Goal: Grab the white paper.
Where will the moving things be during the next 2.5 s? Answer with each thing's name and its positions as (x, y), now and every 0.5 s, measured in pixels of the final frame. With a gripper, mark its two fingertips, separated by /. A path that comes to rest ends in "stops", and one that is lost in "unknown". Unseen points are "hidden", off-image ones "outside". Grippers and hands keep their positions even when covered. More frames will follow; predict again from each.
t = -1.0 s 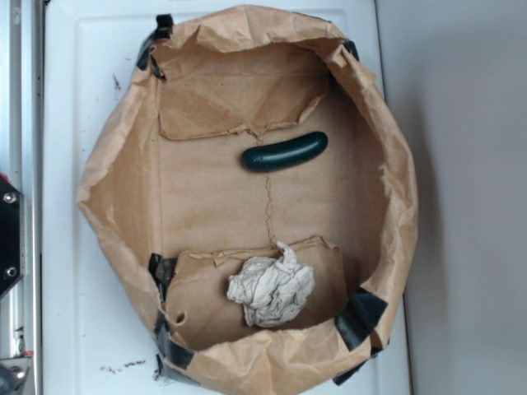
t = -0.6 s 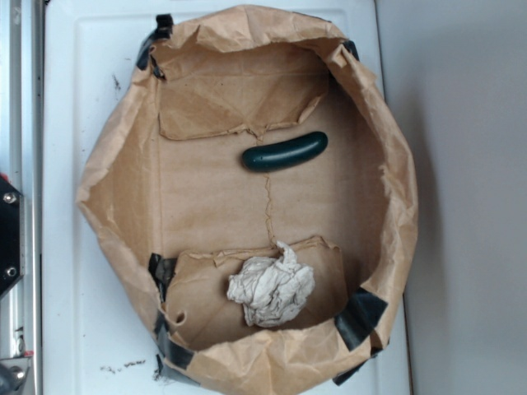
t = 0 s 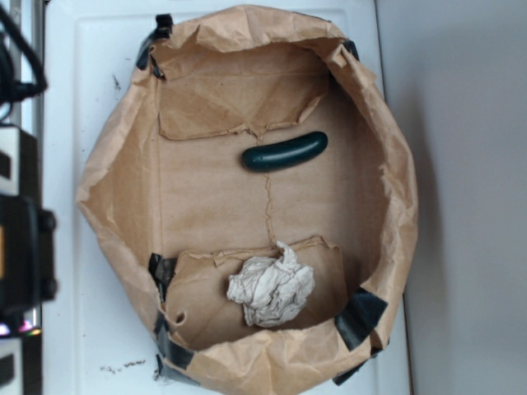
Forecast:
crumpled white paper: (272, 287) (272, 287) (272, 287) (274, 287) (288, 284) (299, 282)
black robot gripper: outside (149, 198)/(137, 267) (213, 200)/(206, 266) (271, 205)/(265, 267) (300, 223)/(289, 276) (323, 237)/(309, 284)

